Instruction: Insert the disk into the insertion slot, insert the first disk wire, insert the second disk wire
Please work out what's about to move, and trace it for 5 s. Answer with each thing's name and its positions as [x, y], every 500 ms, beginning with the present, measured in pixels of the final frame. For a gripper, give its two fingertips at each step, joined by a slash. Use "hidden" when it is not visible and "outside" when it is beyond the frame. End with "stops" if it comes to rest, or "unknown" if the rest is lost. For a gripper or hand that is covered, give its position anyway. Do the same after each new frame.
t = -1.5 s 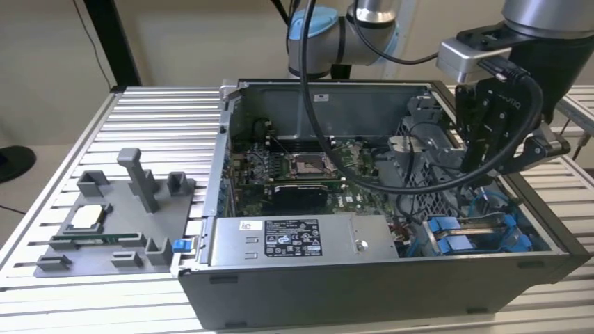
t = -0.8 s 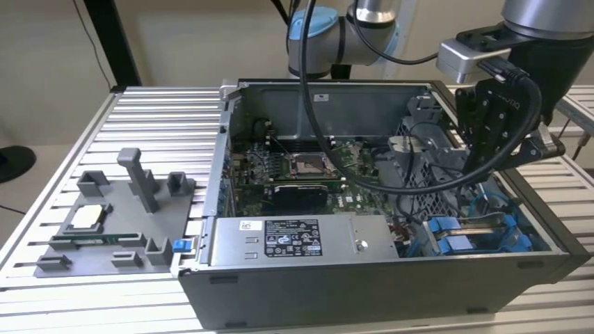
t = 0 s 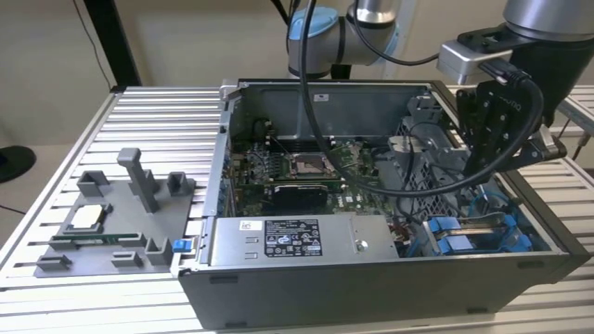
gripper: [480, 177]/[480, 177] [483, 183]/[483, 183] [486, 190]/[486, 190] [488, 195]/[488, 195] [489, 199]/[489, 199] [487, 202]/[487, 202] [487, 202]/[487, 202] [487, 202]/[487, 202] [491, 202]/[491, 202] [496, 202]/[496, 202] [500, 202]/[500, 202]

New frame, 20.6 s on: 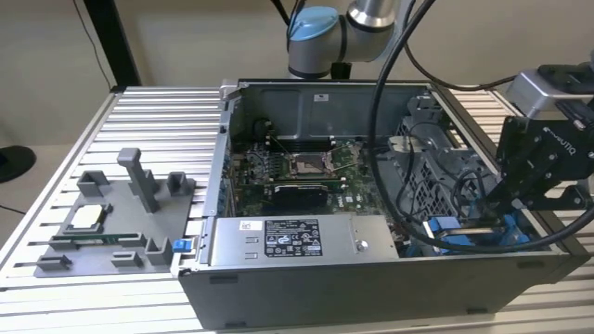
gripper: [503, 204]/[503, 204] [507, 199]/[507, 199] [509, 196]/[509, 196] [498, 163]/[538, 218] [498, 162]/[539, 218] [500, 160]/[541, 215] [501, 159]/[542, 214] stops

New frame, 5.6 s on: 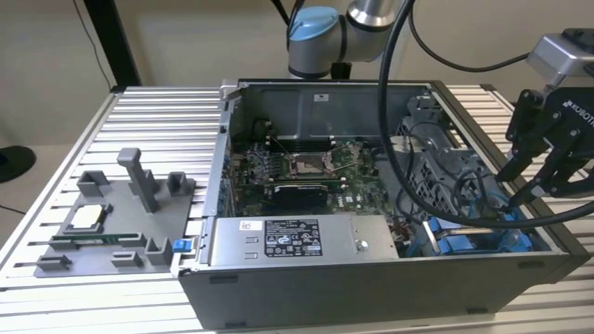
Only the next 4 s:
gripper: [504, 156]/[546, 211] [506, 156]/[548, 211] [509, 155]/[553, 211] [514, 155]/[557, 210] [518, 155]/[562, 210] [519, 155]/[564, 210] [519, 156]/[563, 211] [516, 159]/[561, 214] [515, 160]/[560, 215]

